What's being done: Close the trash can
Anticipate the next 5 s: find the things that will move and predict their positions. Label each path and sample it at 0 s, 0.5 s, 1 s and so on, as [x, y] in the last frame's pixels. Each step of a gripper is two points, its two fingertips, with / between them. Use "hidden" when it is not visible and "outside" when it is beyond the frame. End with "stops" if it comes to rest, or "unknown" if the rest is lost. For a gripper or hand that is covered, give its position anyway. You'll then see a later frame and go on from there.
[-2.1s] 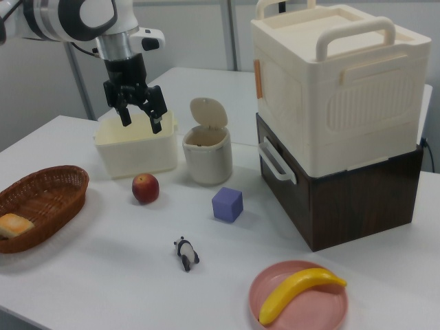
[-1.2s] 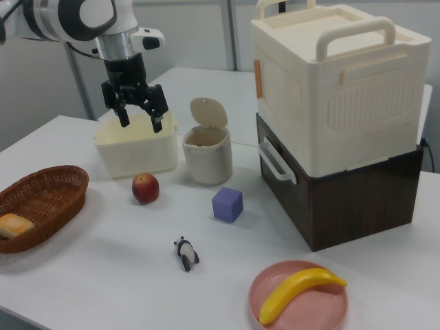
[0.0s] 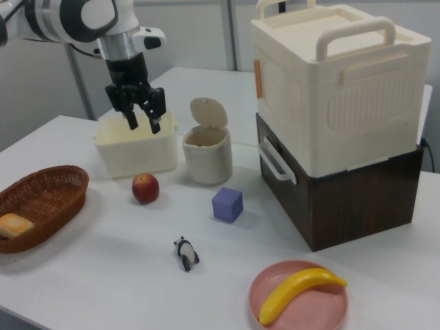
gripper: [157, 131]/[137, 128] [151, 127]/[151, 127] [174, 114]/[174, 114] [185, 84]/[185, 84] [203, 65]/[202, 65] [209, 77]/[209, 77] [215, 85]/[215, 85] [215, 89]/[215, 89] [216, 97]/[215, 97] [213, 103]/[212, 103] [210, 106]/[210, 106]

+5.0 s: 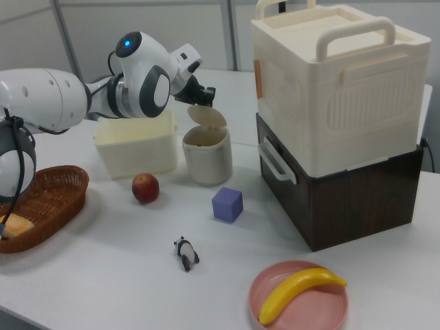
trash can lid: [207, 116] [207, 119] [206, 122] [206, 126] [206, 131] [206, 133] stops
gripper: [210, 106]/[210, 106] [207, 110]/[207, 110] [207, 114]/[206, 114] [207, 120]/[206, 120] [206, 131]/[205, 131] [204, 137]/[204, 137] [204, 142]/[203, 142] [204, 141]/[203, 141] [193, 121]/[193, 121] [160, 116]/[143, 114] [154, 120]/[122, 116]

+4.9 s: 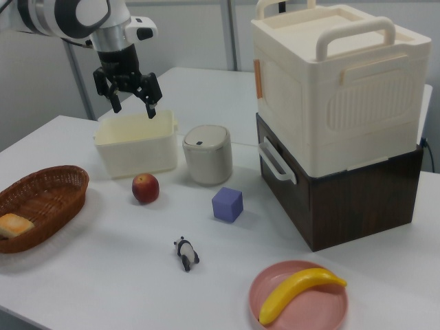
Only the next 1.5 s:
gripper: [152, 117]/[120, 112] [157, 124]/[127, 117] [156, 127]/[128, 117] [154, 128]/[127, 117]

